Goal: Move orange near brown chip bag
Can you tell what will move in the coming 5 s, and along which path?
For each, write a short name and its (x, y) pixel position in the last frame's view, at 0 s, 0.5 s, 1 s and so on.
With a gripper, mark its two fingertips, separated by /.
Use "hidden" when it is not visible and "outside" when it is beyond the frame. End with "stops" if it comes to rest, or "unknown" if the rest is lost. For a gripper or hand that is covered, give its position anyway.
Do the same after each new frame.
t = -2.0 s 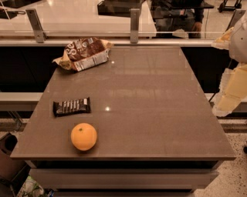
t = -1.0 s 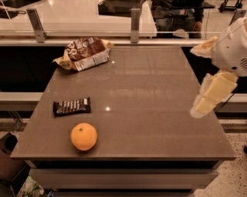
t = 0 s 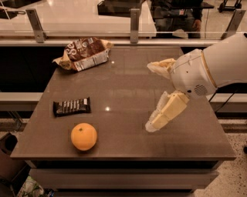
robot gripper: (147, 66)/(148, 129) (147, 67)/(146, 129) (142, 73)/(140, 131) (134, 79)/(131, 134) (126, 85)/(122, 140) (119, 89)/(113, 146) (112, 91)/(105, 149) (103, 94)/(97, 153) (94, 102)/(89, 154) (86, 112)/(82, 153) (77, 122)/(75, 152)

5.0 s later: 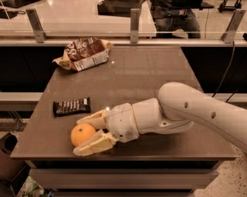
orange: (84, 137) (83, 137) (82, 137) (85, 134) (97, 118) (111, 102) (122, 85) (133, 64) (135, 51) (132, 46) (125, 45)
robot gripper: (77, 122)/(75, 152) (76, 124)/(73, 150) (75, 125)/(73, 150) (78, 121)/(76, 146) (90, 107)/(89, 131) (104, 91)/(101, 113) (118, 74)/(112, 93) (132, 53)/(121, 70) (135, 42)/(123, 56) (132, 37)/(121, 49) (125, 38)/(115, 48)

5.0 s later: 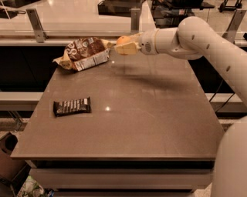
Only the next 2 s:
orange: (125, 45) (120, 54) (116, 62) stops
robot gripper: (125, 38)/(115, 48) (120, 47)/(110, 56) (116, 55)/(106, 64) stops

